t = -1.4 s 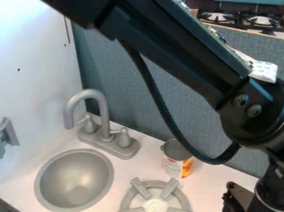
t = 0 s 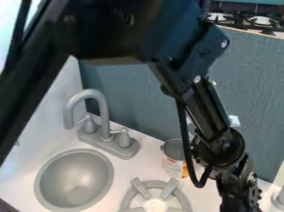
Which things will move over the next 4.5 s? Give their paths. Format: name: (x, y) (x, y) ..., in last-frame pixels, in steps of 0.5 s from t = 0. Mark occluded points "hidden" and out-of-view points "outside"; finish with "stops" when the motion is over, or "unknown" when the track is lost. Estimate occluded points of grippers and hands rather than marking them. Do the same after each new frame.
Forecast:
yellow-orange toy item: hidden hidden hidden hidden (165, 210) hidden hidden hidden (148, 208) (148, 208)

